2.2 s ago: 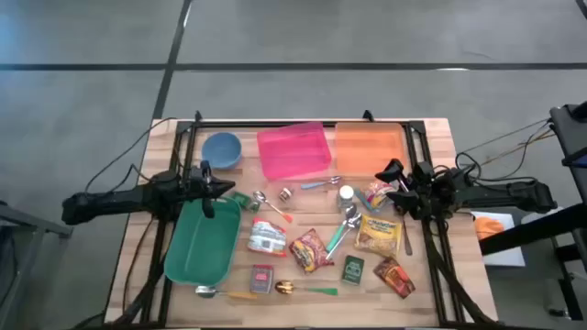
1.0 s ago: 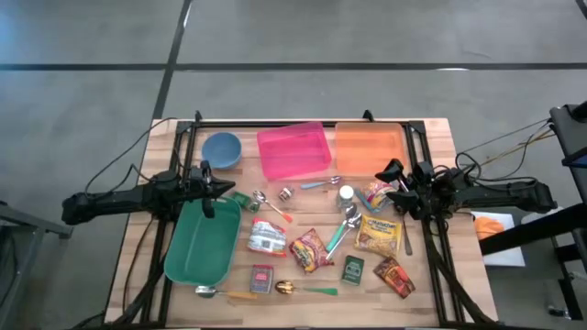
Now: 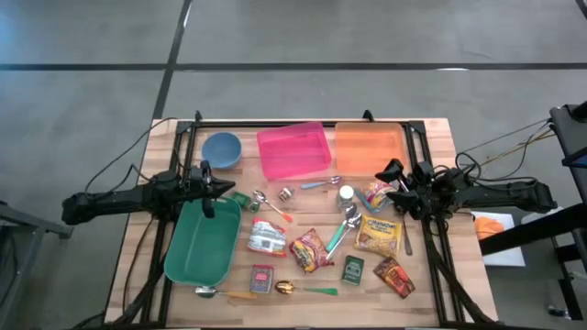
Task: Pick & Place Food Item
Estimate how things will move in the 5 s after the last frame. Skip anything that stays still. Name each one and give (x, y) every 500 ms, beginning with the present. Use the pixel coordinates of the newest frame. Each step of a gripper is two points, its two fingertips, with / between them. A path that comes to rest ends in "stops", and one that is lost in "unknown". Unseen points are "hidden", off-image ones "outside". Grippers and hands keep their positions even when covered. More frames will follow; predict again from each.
robot's left gripper: (235, 185)/(235, 185) (235, 185)/(235, 185) (235, 185)/(235, 185) (235, 185)/(235, 185) (235, 185)/(235, 185) (235, 185)/(235, 185) (235, 185)/(235, 185) (235, 185)/(235, 185) (230, 184)/(230, 185) (241, 182)/(241, 182) (242, 174)/(242, 175)
robot's right gripper: (384, 193)/(374, 176) (384, 193)/(374, 176) (382, 186)/(374, 169) (378, 205)/(369, 185) (371, 204)/(363, 185) (364, 193)/(359, 175) (347, 187)/(356, 172) (345, 189)/(354, 172) (346, 193)/(353, 175) (345, 196)/(351, 178) (343, 200)/(349, 182)

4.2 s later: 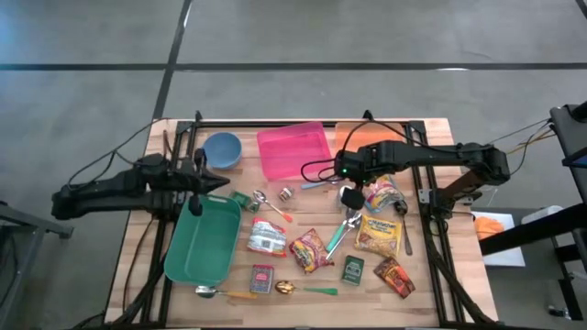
white-capped spice bottle: (345, 198) (345, 198) (345, 198) (345, 198) (345, 198) (345, 198) (345, 198) (345, 197) (346, 189) (350, 163) (369, 145)
robot's left gripper: (231, 182)/(231, 183) (243, 176)/(243, 177) stops
robot's right gripper: (346, 194)/(352, 176) (344, 197)/(350, 180) (343, 200)/(348, 182) (343, 200)/(349, 183) (344, 197)/(349, 185) (344, 200)/(348, 185) (343, 202)/(346, 182) (343, 197)/(345, 186) (343, 194)/(345, 183) (345, 165)/(350, 154) (370, 134)/(379, 127)

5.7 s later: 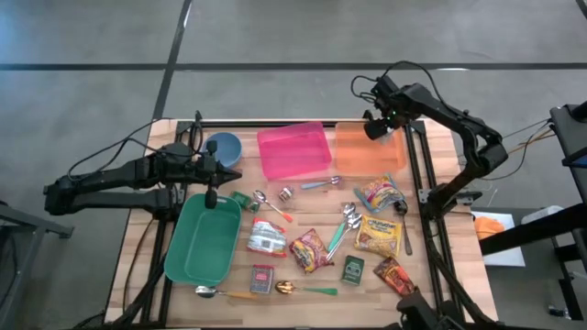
robot's right gripper: (380, 131)/(390, 127) (385, 132)/(395, 129) (384, 132)/(394, 129) (382, 134)/(397, 129) (382, 137)/(398, 131) (374, 154)/(386, 142) (375, 150)/(388, 137) (375, 186)/(382, 168) (374, 210)/(376, 192) (376, 218)/(373, 200) (374, 208)/(374, 202)

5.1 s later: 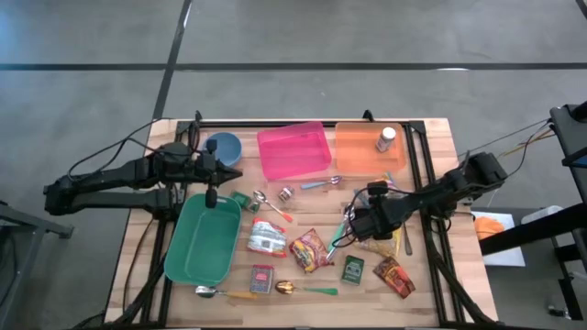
snack bag with blue edges: (379, 193) (368, 198) (339, 205) (325, 227) (318, 231) (315, 234) (314, 240) (311, 244) stops
teal-handled spoon: (340, 228) (339, 229) (334, 234) (328, 237) stops
robot's left gripper: (242, 174)/(243, 175) (243, 173)/(243, 174) (245, 177)/(246, 178) (249, 181)/(249, 182) (252, 185)/(252, 186) (271, 194)/(271, 197) (287, 212)/(282, 229) (297, 218)/(291, 237) (298, 223)/(291, 241) (295, 231)/(293, 235) (295, 232)/(295, 232)
robot's right gripper: (374, 207)/(374, 203) (367, 202)/(367, 202) (335, 206)/(335, 206) (321, 220)/(321, 220) (315, 222)/(315, 222) (314, 224)/(314, 224) (313, 232)/(313, 232) (309, 237)/(309, 237) stops

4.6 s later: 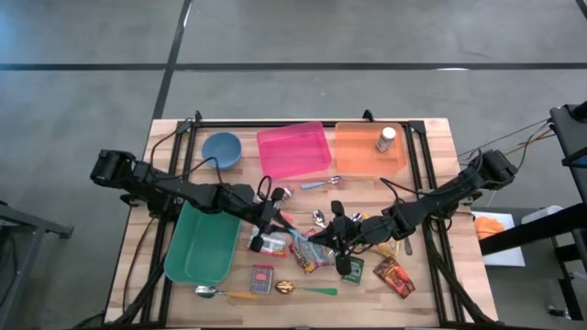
snack bag with blue edges: (311, 247) (311, 247) (311, 245) (278, 227) (245, 210) (221, 205) (214, 210) stops
robot's left gripper: (294, 232)/(294, 234) (295, 232)/(295, 232) (294, 230)/(294, 230) (265, 214)/(265, 214) (225, 200)/(225, 200) (203, 195)/(203, 195) (208, 203)/(208, 203) (209, 204)/(209, 204) (208, 201)/(210, 205) (207, 197)/(212, 208) (208, 195)/(216, 205)
robot's right gripper: (308, 240)/(308, 240) (307, 240)/(307, 240) (304, 240)/(304, 228) (302, 242)/(302, 223) (303, 242)/(304, 224) stops

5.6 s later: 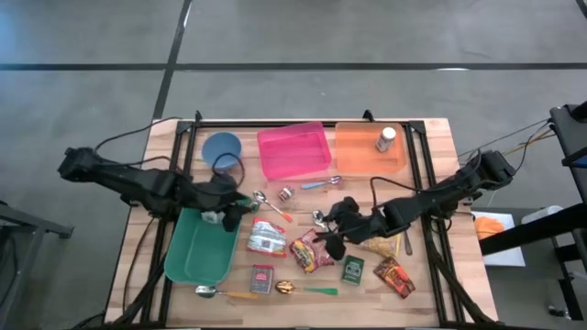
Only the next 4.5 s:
silver spoon: (344, 236) (344, 236) (344, 236) (344, 236) (344, 236) (344, 236) (342, 236) (338, 231) (336, 229) (331, 218)
robot's right gripper: (316, 233)/(322, 220) (328, 229)/(339, 224) (336, 234)/(340, 232) (344, 239)/(350, 236) (333, 245)/(345, 244) (330, 242)/(341, 241) (333, 238)/(343, 238) (336, 235)/(337, 235) (334, 237)/(334, 237) (330, 229)/(331, 229)

